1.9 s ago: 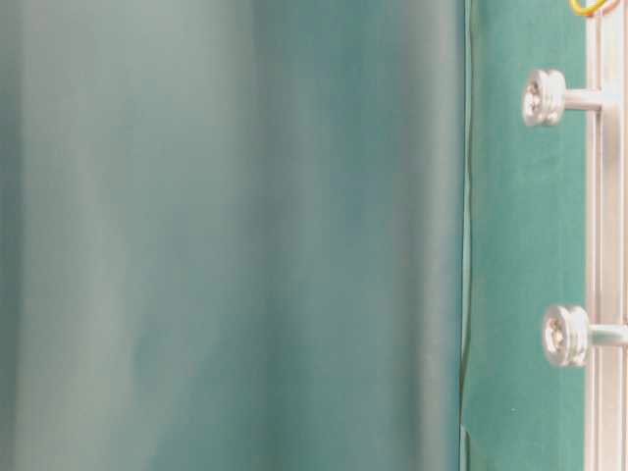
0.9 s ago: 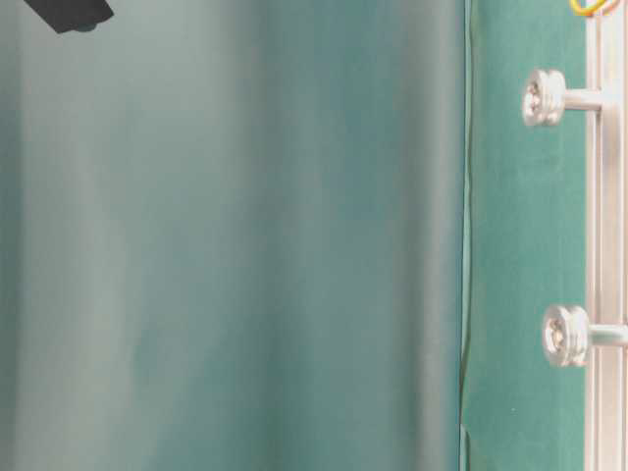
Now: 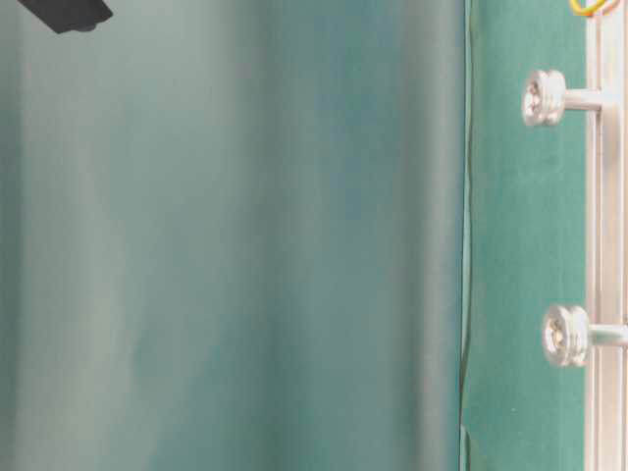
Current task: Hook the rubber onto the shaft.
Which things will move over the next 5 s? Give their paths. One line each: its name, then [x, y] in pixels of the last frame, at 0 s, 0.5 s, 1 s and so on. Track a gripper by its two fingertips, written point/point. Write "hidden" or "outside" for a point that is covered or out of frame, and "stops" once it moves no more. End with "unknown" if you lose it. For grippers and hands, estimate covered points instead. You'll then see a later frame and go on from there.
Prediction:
orange rubber band: [588, 7] [588, 7] [588, 7] [588, 7] [588, 7] [588, 7] [589, 8] [590, 9] [588, 10] [525, 18] [481, 24]

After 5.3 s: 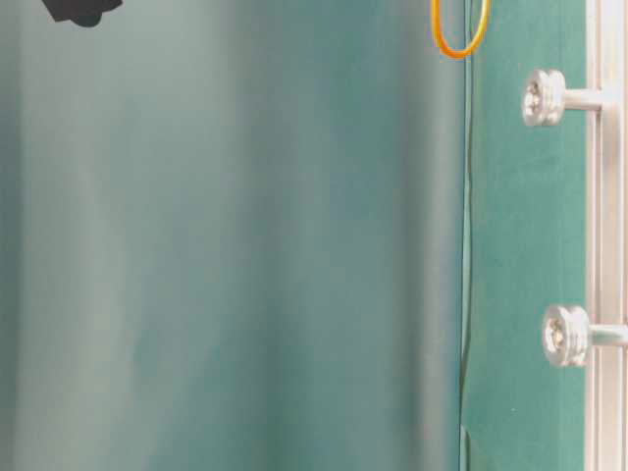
orange rubber band: [459, 27] [449, 32] [442, 72] [442, 99] [459, 99] [478, 98] [487, 98] [490, 98] [497, 98] [515, 99] [518, 93]
black robot gripper: outside outside outside [430, 31]/[426, 44] [451, 32]/[447, 45] [475, 25]/[471, 39] [486, 22]/[482, 36] [489, 18]/[485, 33] [498, 8]/[493, 24] [514, 7]/[509, 23] outside

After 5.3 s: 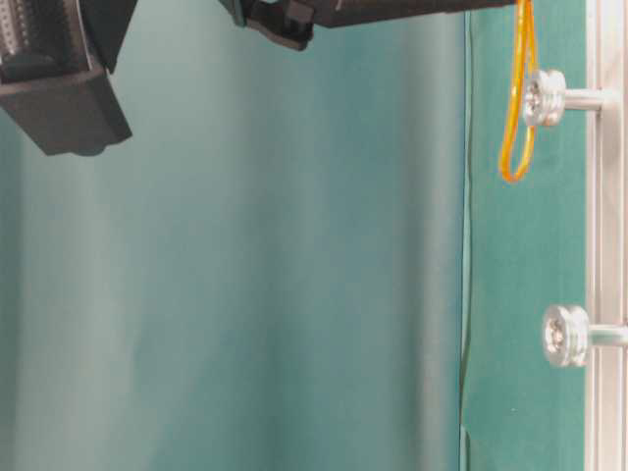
orange rubber band: [520, 90] [521, 89] [525, 90] [539, 94] [537, 94] [536, 92] [534, 95] [528, 119] [526, 158] [525, 179] [525, 201]
black robot gripper: outside outside [554, 12]/[548, 26] [571, 66]/[564, 78] [565, 76]/[558, 82] [559, 94]/[554, 90] [550, 113]/[548, 107] [531, 182]/[534, 173] [520, 257]/[523, 246] [523, 300]/[526, 289] [526, 343]/[528, 331]

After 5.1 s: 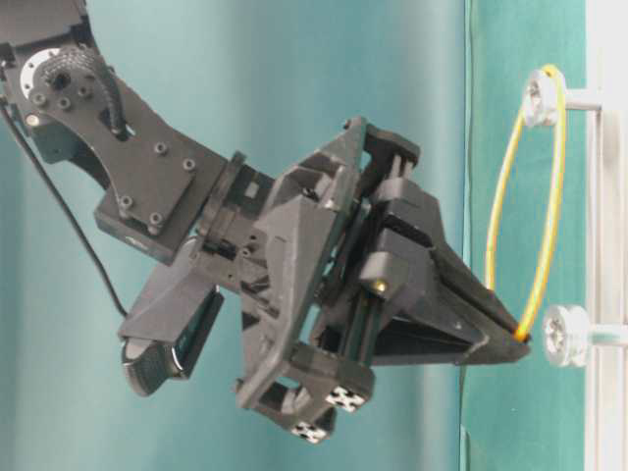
orange rubber band: [525, 205] [527, 213] [529, 220] [533, 223] [539, 225] [545, 226] [551, 227] [553, 229] [554, 228] [561, 227] [574, 222]
black robot gripper: [527, 351]/[529, 339] [529, 367]/[531, 356] [530, 383]/[533, 372] [539, 385]/[541, 374] [553, 390]/[555, 379] [566, 391]/[568, 380] [574, 395]/[575, 384] [579, 399]/[580, 389] [581, 399]/[582, 388] [593, 393]/[594, 382] [626, 356]/[626, 345]

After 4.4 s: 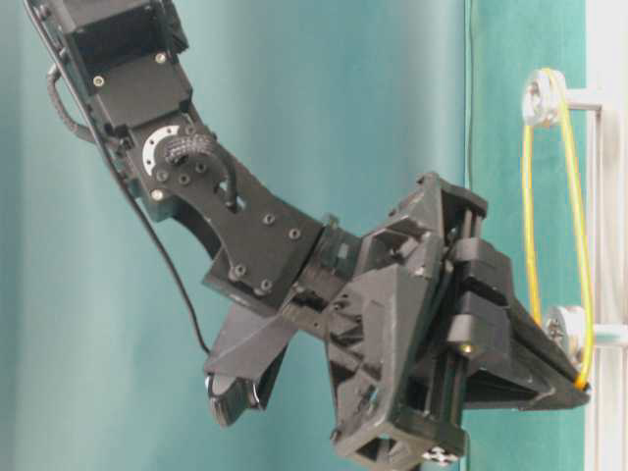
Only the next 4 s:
orange rubber band: [558, 228] [574, 223] [577, 218] [575, 217] [572, 217] [560, 217] stops
black robot gripper: [588, 398]/[589, 388] [626, 361]/[626, 350] [626, 322]/[626, 312] [626, 274]/[626, 264] [626, 269]/[626, 245] [626, 292]/[618, 217] [613, 293]/[604, 218] [523, 286]/[521, 218] [453, 275]/[461, 211]

